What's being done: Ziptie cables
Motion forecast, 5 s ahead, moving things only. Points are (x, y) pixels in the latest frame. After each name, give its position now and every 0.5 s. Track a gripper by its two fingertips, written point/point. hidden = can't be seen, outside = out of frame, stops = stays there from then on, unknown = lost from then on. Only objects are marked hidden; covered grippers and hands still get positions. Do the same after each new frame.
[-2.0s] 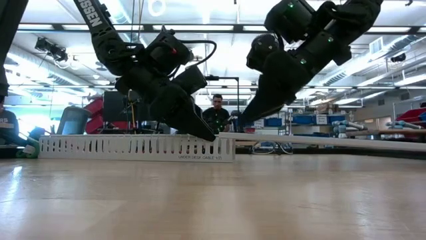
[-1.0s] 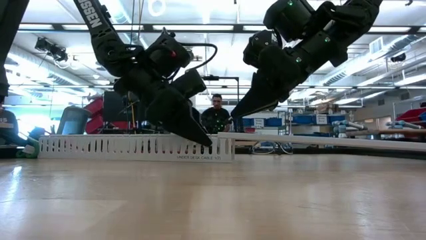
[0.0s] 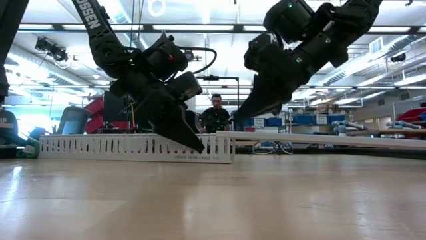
long white raceway cover: (333, 139) (323, 142) (320, 139) stops
robot's left gripper: (209, 150)/(202, 149) (209, 150)/(203, 149) (209, 150)/(203, 149) (209, 150)/(203, 149) (210, 149)/(203, 149) (213, 131)/(204, 130) (190, 127)/(181, 124) (191, 136)/(180, 134) (196, 133)/(188, 133) (191, 145)/(181, 147) (193, 152)/(185, 154)
robot's right gripper: (234, 117)/(234, 117) (232, 132)/(232, 132) (218, 132)/(218, 132) (223, 136)/(223, 136) (225, 137)/(225, 137) (226, 138)/(226, 138) (225, 137)/(225, 137) (224, 136)/(224, 136) (223, 136)/(223, 136) (223, 136)/(223, 136) (219, 132)/(219, 132)

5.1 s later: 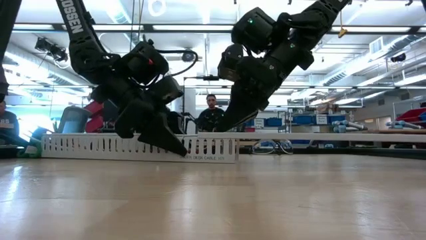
long white raceway cover: (320, 137) (305, 135) (303, 137) (304, 137) (304, 136) (302, 136) (300, 136) (302, 133) (293, 134) (287, 136) (287, 136)
robot's left gripper: (193, 152)/(186, 154) (194, 151)/(186, 153) (194, 151)/(187, 153) (195, 151)/(187, 154) (197, 143)/(190, 146) (177, 145)/(165, 148) (173, 148)/(162, 152) (174, 146)/(166, 149) (177, 145)/(170, 147) (178, 144)/(171, 147) (183, 133)/(176, 138)
robot's right gripper: (219, 132)/(219, 132) (194, 142)/(194, 142) (197, 122)/(197, 122) (197, 121)/(197, 121) (197, 120)/(197, 120) (197, 120)/(197, 120) (196, 120)/(196, 120) (196, 119)/(196, 119) (190, 137)/(190, 137) (180, 131)/(180, 131) (180, 131)/(180, 131)

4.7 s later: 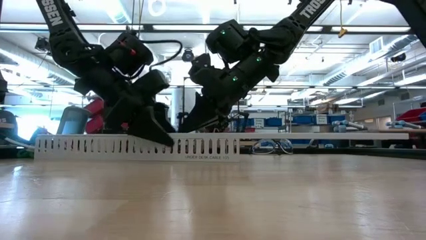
white slotted cable raceway: (137, 148) (138, 148) (138, 148) (138, 148) (142, 148) (149, 146) (158, 147) stops
white cable: (23, 145) (25, 145) (25, 145) (26, 145) (28, 144) (34, 143) (40, 145) stops
robot's left gripper: (180, 141)/(173, 145) (179, 123)/(172, 127) (161, 134)/(149, 137) (157, 147)/(146, 151) (162, 147)/(153, 149) (168, 141)/(161, 143) (181, 143)/(176, 144) (181, 143)/(177, 144) (182, 141)/(176, 143) (169, 120)/(159, 120) (161, 133)/(152, 133)

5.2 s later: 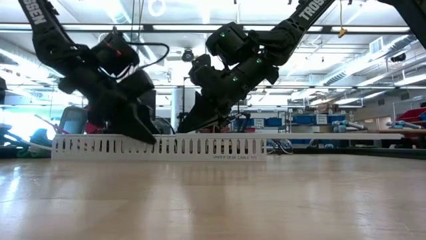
white slotted cable raceway: (159, 147) (159, 147) (159, 147) (159, 147) (161, 147) (163, 147) (163, 147) (162, 147) (162, 147) (167, 144) (168, 144)
long white raceway cover: (289, 136) (289, 136) (289, 136) (290, 136) (283, 136) (275, 136) stops
red cable: (59, 129) (59, 129) (59, 129) (59, 129) (60, 128) (62, 128) (62, 128) (60, 127) (60, 127) (67, 122) (69, 122)
white cable: (40, 145) (40, 145) (40, 145) (40, 145) (41, 146) (43, 146) (43, 146) (41, 148) (41, 148) (47, 144) (49, 143)
robot's left gripper: (164, 141)/(155, 142) (167, 142)/(162, 144) (168, 142)/(163, 143) (167, 143)/(162, 144) (169, 141)/(164, 142) (171, 141)/(167, 143) (177, 125)/(172, 125) (159, 135)/(151, 136) (158, 144)/(151, 145) (163, 138)/(159, 139) (164, 138)/(160, 139)
robot's right gripper: (181, 133)/(181, 133) (181, 133)/(181, 133) (177, 129)/(177, 129) (191, 125)/(191, 125) (188, 138)/(188, 138) (178, 130)/(178, 130) (178, 130)/(178, 130) (178, 130)/(178, 130) (178, 130)/(178, 130) (162, 114)/(162, 114) (199, 126)/(199, 126)

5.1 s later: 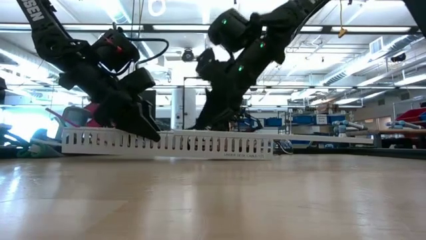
white slotted cable raceway: (168, 144) (174, 147) (176, 147) (178, 147) (179, 147) (179, 147) (179, 147) (180, 147) (181, 147) (182, 145) (190, 147)
long white raceway cover: (273, 137) (266, 137) (266, 137) (266, 137) (266, 137) (266, 137) (266, 137) (266, 137) (264, 137) (265, 136) (256, 137)
red cable: (69, 122) (75, 128) (78, 128) (81, 128) (82, 128) (83, 128) (83, 127) (83, 127) (84, 127) (83, 127) (89, 133)
white cable: (49, 143) (55, 151) (59, 150) (64, 150) (66, 149) (67, 149) (67, 149) (67, 149) (68, 149) (70, 147) (76, 150)
robot's left gripper: (164, 137)/(160, 139) (169, 142)/(166, 144) (170, 142)/(166, 144) (166, 131)/(163, 134) (149, 133)/(144, 137) (150, 139)/(145, 145) (150, 141)/(145, 146) (150, 141)/(146, 145) (154, 138)/(150, 141) (156, 136)/(152, 139) (162, 140)/(160, 142)
robot's right gripper: (198, 127)/(198, 127) (176, 127)/(176, 127) (176, 125)/(176, 125) (177, 126)/(177, 126) (178, 128)/(178, 128) (178, 128)/(178, 128) (178, 128)/(178, 128) (206, 124)/(206, 124) (174, 133)/(174, 133) (198, 107)/(198, 107) (169, 129)/(169, 129)

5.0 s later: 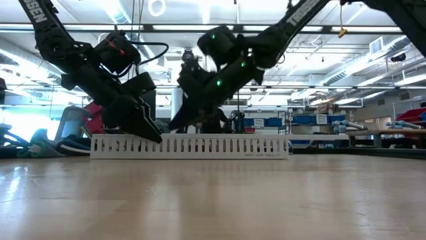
white slotted cable raceway: (190, 147) (190, 147) (182, 143) (171, 146) (164, 147) stops
long white raceway cover: (256, 137) (256, 137) (242, 135) (232, 137) (226, 137) stops
red cable: (89, 133) (89, 133) (85, 133) (79, 131) (73, 130) (69, 129) stops
white cable: (76, 150) (76, 150) (73, 144) (59, 151) (51, 154) stops
robot's left gripper: (162, 140)/(160, 142) (163, 140)/(160, 142) (154, 143)/(151, 147) (146, 142)/(141, 145) (138, 137)/(131, 141) (143, 108)/(139, 107) (131, 101)/(128, 100) (130, 112)/(128, 114) (134, 107)/(134, 106) (134, 110)/(135, 106) (135, 128)/(135, 130)
robot's right gripper: (169, 129)/(169, 129) (169, 100)/(169, 100) (170, 101)/(170, 101) (170, 102)/(170, 102) (169, 102)/(169, 102) (172, 106)/(172, 106) stops

